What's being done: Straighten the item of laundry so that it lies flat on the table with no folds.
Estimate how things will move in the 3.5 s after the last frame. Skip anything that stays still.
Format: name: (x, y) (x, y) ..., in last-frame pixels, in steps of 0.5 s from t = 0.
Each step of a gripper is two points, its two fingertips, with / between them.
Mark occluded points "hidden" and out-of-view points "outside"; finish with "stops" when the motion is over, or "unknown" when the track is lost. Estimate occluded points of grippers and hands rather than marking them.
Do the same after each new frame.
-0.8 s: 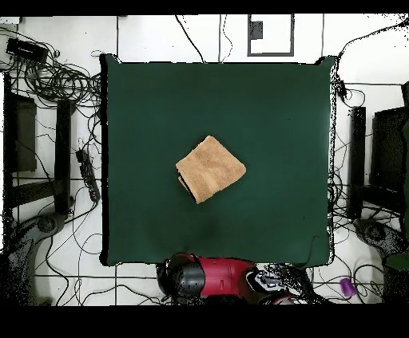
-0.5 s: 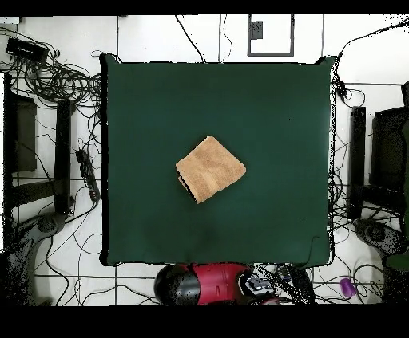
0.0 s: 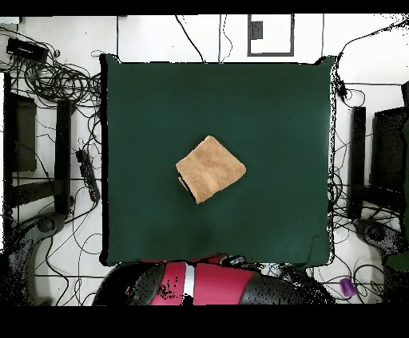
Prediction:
gripper: (176, 283)/(187, 277) (176, 275)/(185, 269) (176, 278)/(185, 272) (176, 277)/(185, 271) (177, 279)/(187, 273) (179, 283)/(189, 278) (182, 285)/(192, 280) (182, 286)/(192, 281)

